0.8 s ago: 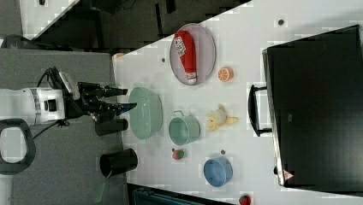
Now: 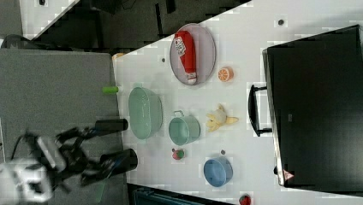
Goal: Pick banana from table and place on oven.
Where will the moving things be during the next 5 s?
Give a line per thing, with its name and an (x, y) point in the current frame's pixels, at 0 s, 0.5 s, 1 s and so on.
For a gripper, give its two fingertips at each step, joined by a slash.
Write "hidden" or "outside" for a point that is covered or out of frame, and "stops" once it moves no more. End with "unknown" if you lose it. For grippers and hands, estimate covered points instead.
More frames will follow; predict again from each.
plush peeled banana: (220, 118) (220, 118) (220, 118) (220, 118) (220, 117) (201, 112) (183, 108) (166, 105) (182, 108) (234, 116) (285, 124)
black robot gripper: (108, 130)/(124, 162) (144, 124)/(159, 151) (181, 118)/(195, 139) (205, 115)/(217, 131) (214, 116)/(223, 127) (194, 111)/(203, 121) (174, 107)/(183, 116) (156, 104)/(168, 115) (163, 102)/(178, 115) (195, 99)/(214, 116) (227, 96)/(250, 116)

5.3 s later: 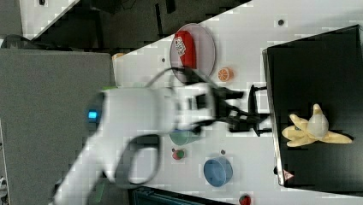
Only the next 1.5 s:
black robot gripper: (244, 94)/(270, 116) (202, 105)/(224, 130) (161, 116)/(178, 143) (124, 125)/(138, 155)

